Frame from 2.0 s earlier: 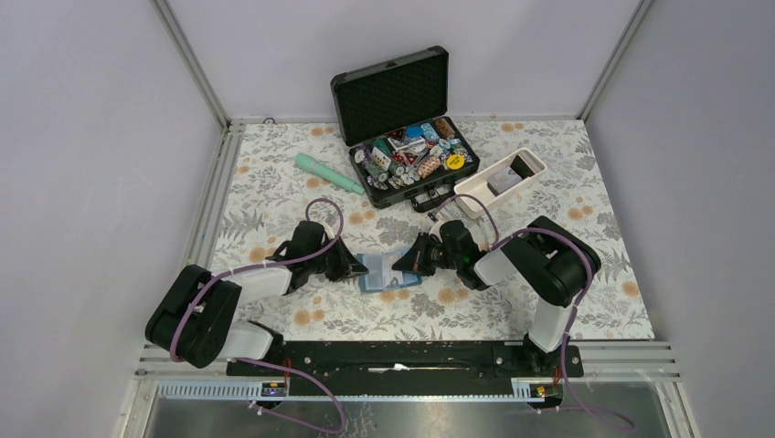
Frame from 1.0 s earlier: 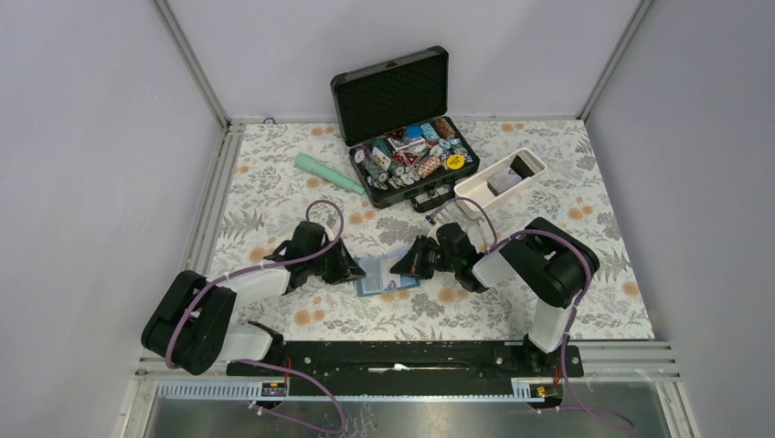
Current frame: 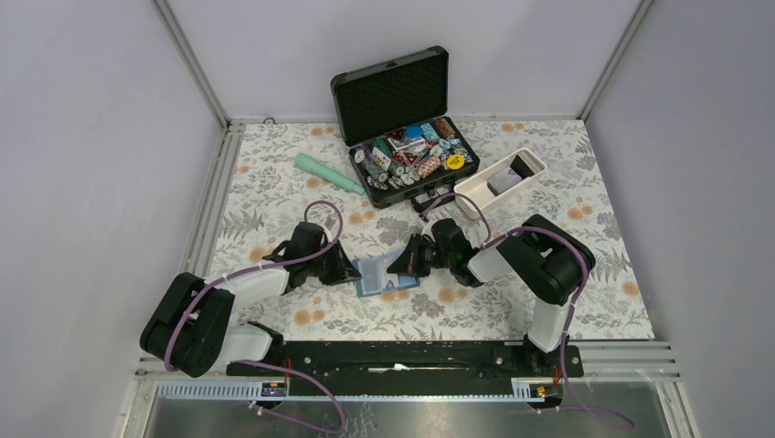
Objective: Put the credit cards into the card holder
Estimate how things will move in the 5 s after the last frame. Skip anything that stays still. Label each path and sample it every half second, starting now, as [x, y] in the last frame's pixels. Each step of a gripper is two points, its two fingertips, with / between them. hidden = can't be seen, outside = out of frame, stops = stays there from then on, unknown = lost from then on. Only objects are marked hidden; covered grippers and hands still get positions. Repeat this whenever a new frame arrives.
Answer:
blue card holder: [387, 273] [388, 273] [390, 273] [391, 273] [393, 273] [400, 271] [405, 271] stops
silver credit card: [389, 272] [387, 273] [389, 272] [391, 271] [390, 271] [396, 270] [403, 269] [409, 269] [409, 269] [407, 270] [401, 272]
robot's left gripper: [357, 277]/[360, 275] [357, 276]/[360, 275] [357, 276]/[360, 274] [357, 276]/[360, 274] [360, 273]/[363, 272] [360, 273]/[363, 271] [360, 271]/[363, 269] [360, 270]/[363, 269] [361, 270]/[365, 269] [376, 274]/[379, 272] [378, 276]/[381, 275]
robot's right gripper: [388, 270]/[388, 270] [386, 270]/[387, 270] [384, 266]/[392, 268] [385, 266]/[394, 267] [379, 268]/[393, 266] [385, 267]/[404, 262] [388, 268]/[408, 262] [397, 270]/[417, 261] [399, 270]/[418, 261] [396, 272]/[415, 265] [392, 274]/[410, 267]

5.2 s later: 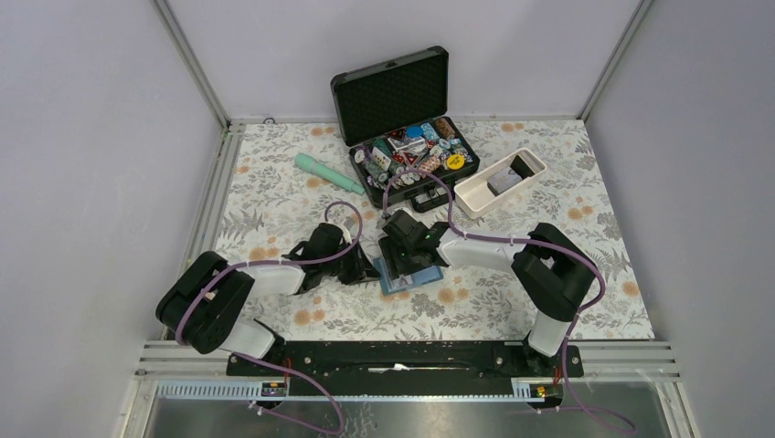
robot's left gripper: [378, 276]/[381, 275] [377, 276]/[379, 275] [367, 273]/[371, 272] [349, 257]/[368, 251] [303, 207]/[334, 200] [285, 211]/[319, 205] stops
robot's right gripper: [391, 274]/[408, 268] [386, 277]/[401, 273] [380, 278]/[397, 273] [385, 261]/[408, 252] [443, 198]/[471, 193] [493, 156]/[522, 151] [511, 159]/[538, 153] [517, 169]/[543, 160] [522, 171]/[544, 162] [529, 169]/[540, 164] [531, 168]/[538, 165]

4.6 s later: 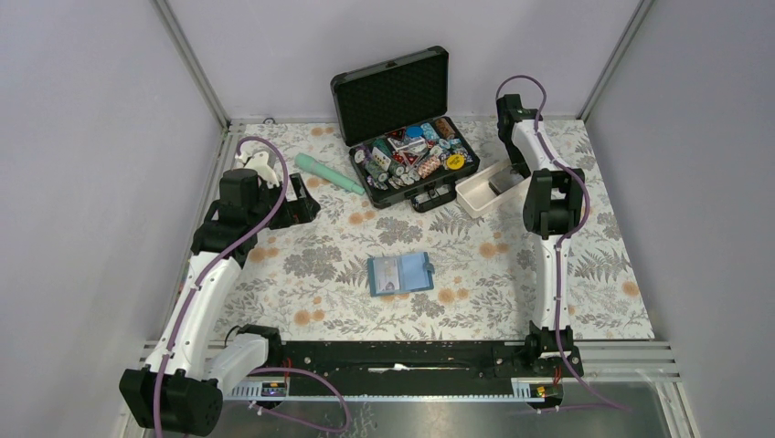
black credit card: [522, 167] [522, 167] [524, 162] [520, 145] [493, 143] [420, 188] [397, 210] [389, 223] [387, 244] [386, 261] [388, 267]
robot's left gripper: [285, 211]/[318, 205] [285, 211]/[318, 205] [286, 213]/[319, 207] [288, 213]/[320, 207] [315, 224]/[338, 217] [367, 219]/[378, 221] [379, 221]/[385, 223] [385, 221]/[385, 221] [380, 238]/[380, 238] [384, 264]/[385, 263] [387, 270]/[387, 270]
robot's right gripper: [530, 169]/[539, 165] [532, 167]/[537, 165] [530, 163]/[530, 163] [524, 152]/[524, 152] [495, 149]/[495, 149] [422, 197]/[422, 197] [403, 219]/[403, 219] [397, 226]/[397, 226] [406, 229]/[419, 226] [424, 265]/[447, 261] [421, 276]/[439, 272]

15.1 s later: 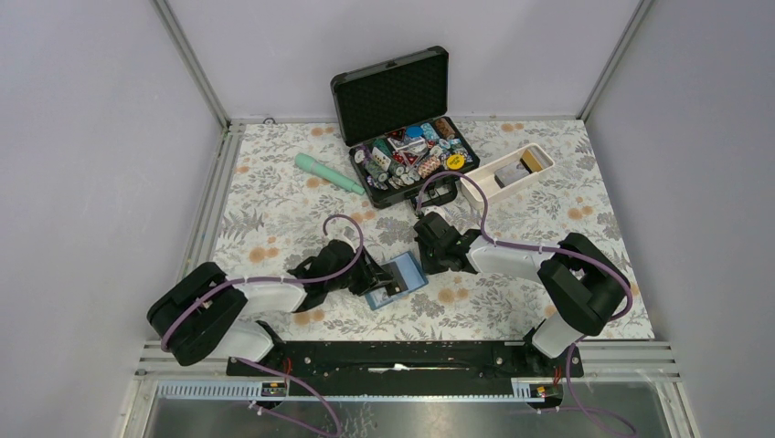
black credit card: [394, 277] [394, 277] [398, 276] [404, 274] [411, 273] [419, 272] stops
robot's left gripper: [385, 282]/[392, 277] [384, 282]/[392, 277] [389, 279]/[396, 275] [394, 278]/[402, 275] [400, 275]/[408, 272] [403, 270]/[418, 266] [387, 252]/[415, 251] [352, 257]/[380, 251] [356, 269]/[381, 262] [362, 273]/[386, 266] [369, 274]/[389, 268]
robot's right gripper: [425, 268]/[425, 268] [425, 268]/[425, 268] [425, 268]/[425, 268] [426, 267]/[426, 267] [431, 269]/[431, 269] [441, 270]/[443, 270] [435, 255]/[464, 250] [415, 263]/[436, 260] [422, 279]/[433, 278] stops

